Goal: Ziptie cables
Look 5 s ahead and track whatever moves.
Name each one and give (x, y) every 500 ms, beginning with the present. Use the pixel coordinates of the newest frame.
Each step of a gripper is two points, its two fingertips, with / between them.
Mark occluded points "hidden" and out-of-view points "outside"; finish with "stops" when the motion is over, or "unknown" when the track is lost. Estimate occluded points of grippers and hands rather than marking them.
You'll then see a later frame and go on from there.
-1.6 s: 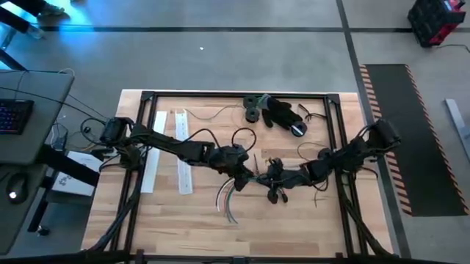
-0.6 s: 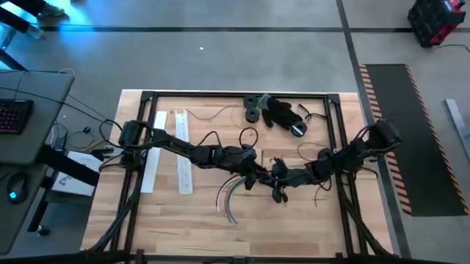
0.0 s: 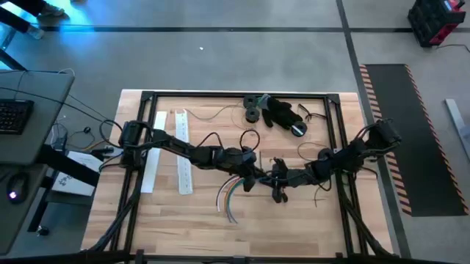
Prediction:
right gripper: (259, 182)/(259, 179) (259, 180)/(260, 176) (258, 179)/(260, 172) (257, 178)/(260, 170) (257, 178)/(260, 171) (257, 178)/(260, 172) (258, 178)/(259, 174) (258, 177)/(259, 173) (258, 177)/(259, 173) (261, 171)/(263, 166) (267, 164)/(270, 157)

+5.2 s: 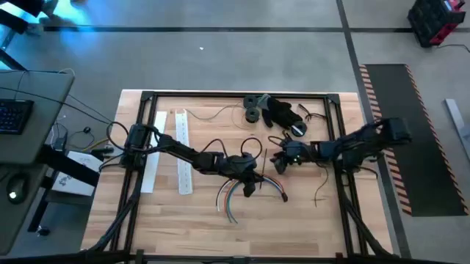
black zip tie: (263, 169) (263, 169) (263, 173) (263, 176) (263, 178) (262, 179) (261, 180) stops
right gripper: (269, 161)/(273, 155) (261, 161)/(265, 153) (262, 164)/(265, 159) (261, 167)/(263, 164) (259, 170)/(259, 166) (259, 173)/(259, 167) (259, 176)/(259, 169) (258, 176)/(258, 170) (259, 176)/(259, 170) (260, 177)/(262, 170) (262, 178)/(264, 170)

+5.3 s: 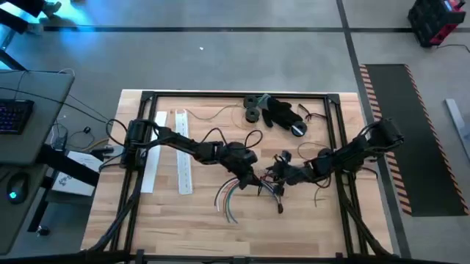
black zip tie: (261, 184) (261, 184) (261, 184) (262, 184) (262, 185) (263, 186) (262, 187) (261, 192) (263, 196) stops
left gripper: (260, 186)/(261, 183) (260, 186)/(261, 183) (260, 186)/(261, 183) (260, 186)/(262, 183) (260, 186)/(262, 183) (261, 186)/(262, 183) (260, 188)/(261, 186) (258, 194)/(260, 192) (261, 197)/(263, 195) stops
right gripper: (264, 178)/(266, 169) (263, 177)/(266, 170) (263, 176)/(266, 171) (263, 176)/(266, 171) (262, 176)/(264, 172) (261, 176)/(263, 173) (259, 180)/(259, 177) (258, 181)/(259, 178) (260, 184)/(260, 182) stops

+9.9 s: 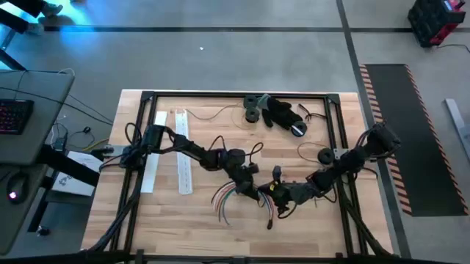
black zip tie: (261, 197) (262, 198) (262, 198) (262, 198) (263, 199) (264, 199) (266, 199) (270, 198) (273, 198) stops
right gripper: (257, 190)/(258, 187) (256, 191)/(256, 188) (258, 191)/(258, 188) (260, 192)/(260, 188) (261, 194)/(262, 187) (262, 197)/(265, 187) (265, 198)/(268, 187) (271, 197)/(273, 190) (276, 195)/(278, 192) (279, 193)/(280, 191) (279, 190)/(280, 188)

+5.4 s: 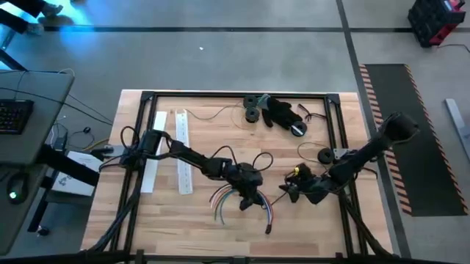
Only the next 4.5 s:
black zip tie: (276, 200) (281, 197) (281, 198) (278, 199) (275, 200) (271, 202) stops
right gripper: (279, 188)/(281, 186) (296, 188)/(297, 186) (293, 188)/(294, 186) (286, 189)/(287, 187) (279, 192)/(280, 189) (272, 195)/(273, 191) (266, 198)/(267, 194) stops

